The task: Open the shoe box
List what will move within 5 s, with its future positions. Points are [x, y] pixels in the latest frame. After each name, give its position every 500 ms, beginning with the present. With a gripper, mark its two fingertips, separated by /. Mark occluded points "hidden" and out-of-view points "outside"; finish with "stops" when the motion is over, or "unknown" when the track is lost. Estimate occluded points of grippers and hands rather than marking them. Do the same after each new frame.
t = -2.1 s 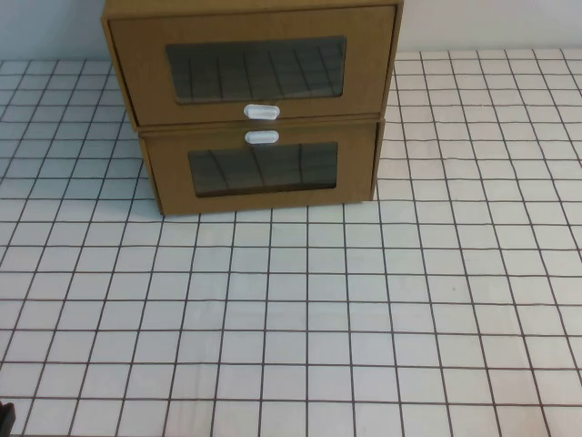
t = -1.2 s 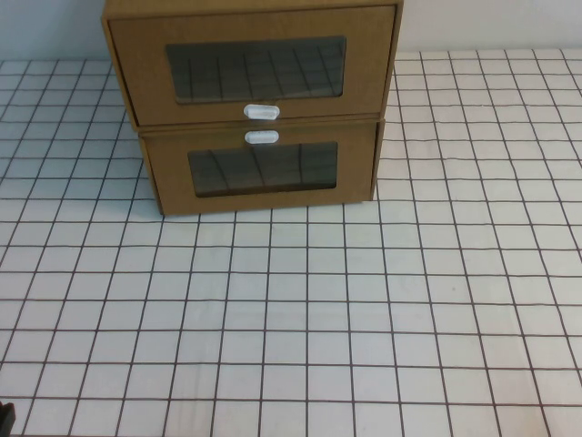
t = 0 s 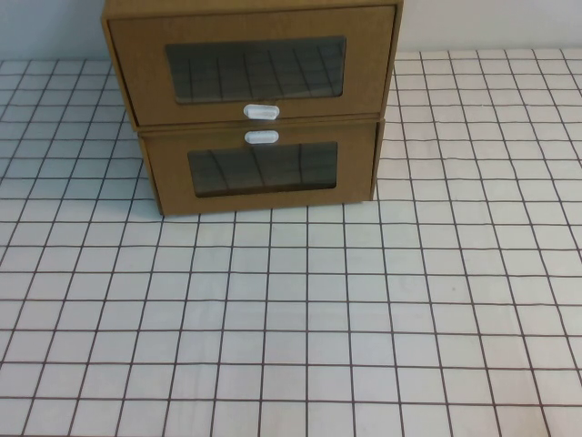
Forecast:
right gripper: outside outside outside outside outside outside outside [551, 249]/[551, 269] [442, 215]/[438, 239] [306, 172]/[297, 201] [281, 141]/[263, 202]

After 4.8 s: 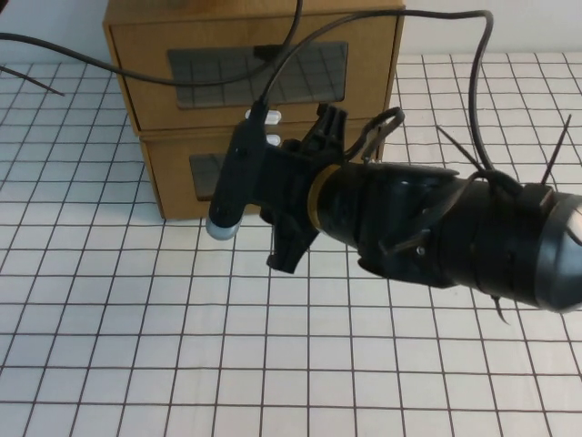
right gripper: [284, 146]/[264, 209] [277, 133]/[260, 188] [271, 122]/[258, 172] [266, 108]/[255, 154] [264, 110]/[258, 143] [264, 112]/[261, 135] [267, 120]/[264, 137] [269, 125]/[266, 145] [265, 119]/[263, 143] [262, 113]/[259, 141] [264, 112]/[262, 136]

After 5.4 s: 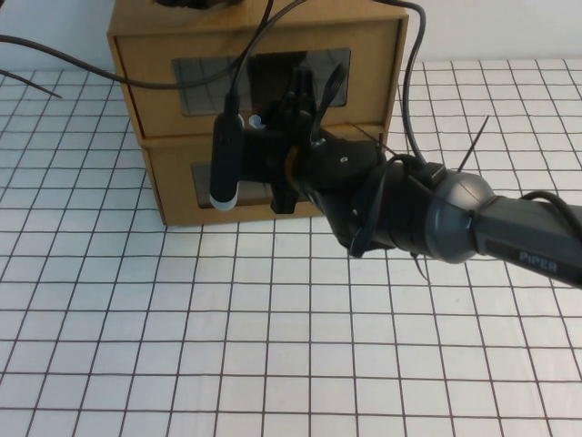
brown cardboard shoe box drawer with window and white handle: [261, 79] [262, 78] [270, 85] [277, 115] [280, 131] stops
left gripper: [194, 4]/[207, 6] [194, 4]/[208, 7] [199, 6]/[213, 9] [198, 2]/[211, 4] outside outside outside outside outside [4, 354]/[14, 361] [35, 381]/[50, 388]
right gripper: [268, 114]/[266, 132] [270, 113]/[269, 127] [279, 122]/[278, 135] [293, 196]/[292, 210] [307, 229]/[303, 249] [361, 230]/[347, 264] [427, 228]/[405, 273] outside outside outside outside

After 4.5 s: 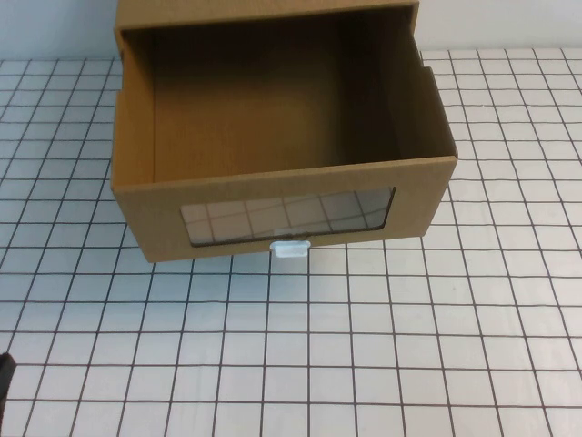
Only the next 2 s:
left gripper: [4, 354]/[14, 361] [35, 381]/[50, 388] stops

